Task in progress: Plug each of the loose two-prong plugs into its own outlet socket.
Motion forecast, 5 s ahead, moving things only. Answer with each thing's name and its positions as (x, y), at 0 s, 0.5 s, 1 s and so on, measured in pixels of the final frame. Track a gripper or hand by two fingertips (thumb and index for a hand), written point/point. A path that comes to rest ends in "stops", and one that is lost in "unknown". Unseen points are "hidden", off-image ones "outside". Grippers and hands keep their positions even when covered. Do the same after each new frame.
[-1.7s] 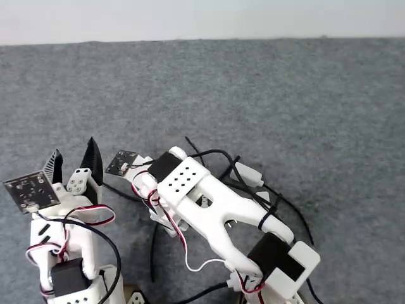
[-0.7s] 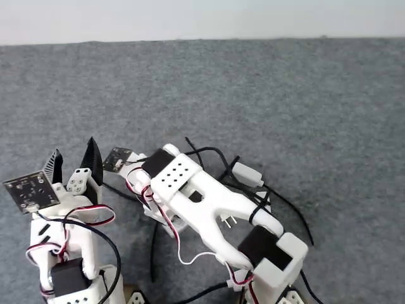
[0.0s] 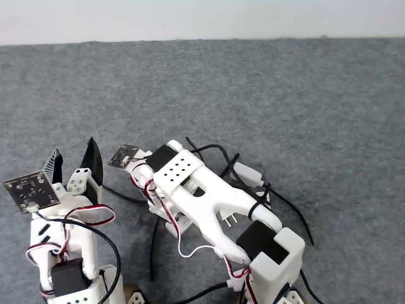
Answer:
white outlet socket with black cord: (179, 224) (182, 225) (186, 227) stops
white two-prong plug with black cord: (159, 203) (161, 205) (163, 207) stops
white outlet socket with black cord: (171, 199) (174, 195) (178, 190) (181, 187) stops
left gripper: (57, 149)/(92, 137) (57, 149)/(92, 137) (57, 149)/(92, 137) (57, 149)/(92, 137) (56, 148)/(91, 136) (56, 148)/(91, 136) (83, 148)/(118, 144) (128, 149)/(162, 158) (137, 163)/(171, 170) (112, 152)/(145, 156) (116, 151)/(149, 156)
right gripper: (177, 218)/(182, 211) (180, 219)/(186, 212) (183, 221)/(189, 214) (186, 222)/(193, 215) (181, 211)/(195, 199) (194, 181)/(215, 165) (224, 181)/(249, 166) (254, 206)/(282, 193) (244, 215)/(271, 200) (193, 224)/(214, 202) (195, 230)/(215, 209)

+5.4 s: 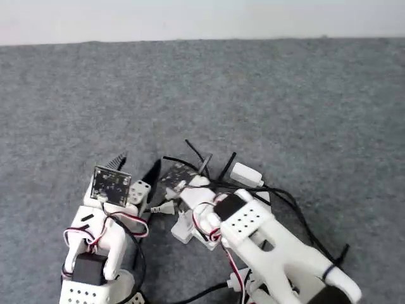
white outlet socket with black cord: (186, 227) (188, 228) (188, 228) (188, 228) (188, 228) (203, 177) (358, 47) (368, 57) stops
white two-prong plug with black cord: (184, 219) (189, 219) (189, 219) (189, 219) hidden (232, 177) (362, 71) (366, 69) stops
white two-prong plug with black cord: (225, 211) (225, 211) (225, 211) (225, 211) (225, 211) (220, 217) (231, 220) stops
left gripper: (127, 152)/(160, 159) (131, 168)/(162, 179) (117, 180)/(147, 188) (115, 179)/(146, 185) (111, 176)/(143, 181) stops
right gripper: (196, 225)/(216, 204) (233, 213)/(260, 197) (252, 217)/(281, 202) (252, 217)/(280, 202) (252, 217)/(280, 202) (252, 217)/(280, 202) (252, 217)/(280, 202) (252, 217)/(280, 202) (254, 214)/(285, 200) (281, 191)/(321, 181) (277, 190)/(311, 179)
human hand: outside outside outside outside (158, 217)/(171, 189) (190, 192)/(186, 157) (358, 55)/(381, 44) outside outside outside outside

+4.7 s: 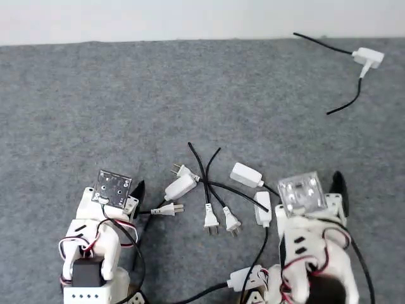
white two-prong plug with black cord: (231, 220) (231, 220) (231, 220) (230, 225) (228, 231) (230, 235) (237, 240) (240, 241) stops
white two-prong plug with black cord: (211, 219) (211, 219) (211, 219) (211, 220) (211, 221) (208, 223) (202, 228) (199, 231) stops
white outlet socket with black cord: (180, 187) (180, 187) (180, 187) (180, 187) (181, 188) (181, 191) (182, 198) stops
white two-prong plug with black cord: (186, 173) (186, 173) (181, 172) hidden hidden hidden hidden (184, 191) stops
right gripper: (295, 180)/(338, 171) (265, 196)/(293, 184) (222, 219)/(243, 202) (215, 228)/(235, 211) (217, 233)/(235, 218) (220, 238)/(236, 222) (223, 239)/(239, 224) (228, 237)/(244, 223) (231, 236)/(248, 222) (234, 234)/(251, 221) (240, 234)/(259, 222)

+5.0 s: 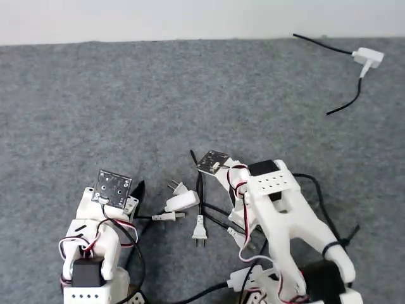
white two-prong plug with black cord: (240, 238) (240, 238) (240, 238) (240, 238) (240, 238) (239, 197) (239, 129) (238, 61) (210, 52) (174, 68) (137, 99)
left gripper: (111, 176)/(144, 180) (111, 176)/(144, 180) (111, 176)/(144, 180) (111, 176)/(144, 180) (111, 176)/(144, 180) (112, 176)/(144, 180) (112, 176)/(144, 180) (112, 176)/(144, 180) (130, 163)/(163, 173) (145, 150)/(178, 167) (146, 144)/(179, 165)
right gripper: (240, 234)/(259, 222) (231, 234)/(249, 219) (229, 239)/(246, 222) (232, 243)/(248, 229) (234, 243)/(245, 232) (233, 199)/(243, 190) (229, 128)/(242, 119) (226, 56)/(241, 48) (196, 44)/(211, 36) (159, 62)/(173, 52) (125, 101)/(135, 86)

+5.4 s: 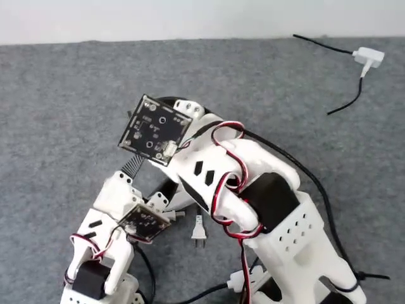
white two-prong plug with black cord: (142, 117) (132, 133) (143, 155) (161, 163) (162, 168) (160, 168) (163, 162) (157, 166) (154, 171) (153, 174) (158, 167)
left gripper: (149, 147)/(182, 167) (139, 144)/(172, 165) (118, 127)/(154, 150) (108, 132)/(152, 145) (115, 136)/(157, 152) (115, 140)/(156, 158) (121, 145)/(162, 161) (133, 149)/(171, 169) (134, 145)/(172, 168) (132, 142)/(170, 165) (118, 138)/(159, 157)
right gripper: (133, 115)/(144, 102) (127, 136)/(136, 122) (138, 160)/(144, 145) (156, 167)/(162, 155) (157, 172)/(164, 159) (156, 168)/(164, 154) (162, 157)/(170, 141) (155, 160)/(163, 144) (153, 163)/(162, 148) (154, 165)/(162, 150) (159, 163)/(167, 149)

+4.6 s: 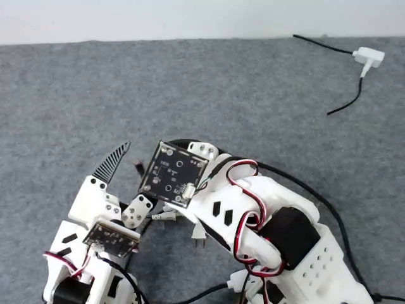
white two-prong plug with black cord: (153, 174) (159, 165) (159, 165) (159, 170) (159, 172) (163, 172) (167, 172) (173, 166) (177, 161) hidden hidden
left gripper: (131, 142)/(170, 165) (115, 137)/(157, 155) (125, 144)/(166, 160) (140, 147)/(178, 170) (132, 141)/(171, 163) (132, 141)/(172, 163) (132, 141)/(172, 163) (122, 145)/(160, 161) (112, 152)/(149, 163) (106, 170)/(138, 175) (99, 192)/(128, 195)
right gripper: (154, 165)/(163, 150) (160, 162)/(168, 149) (160, 160)/(168, 147) (159, 167)/(167, 154) (159, 170)/(167, 156) (163, 171)/(171, 158) (166, 173)/(175, 160) (171, 170)/(179, 158) (176, 168)/(184, 158) (184, 171)/(191, 161) (194, 168)/(202, 159)

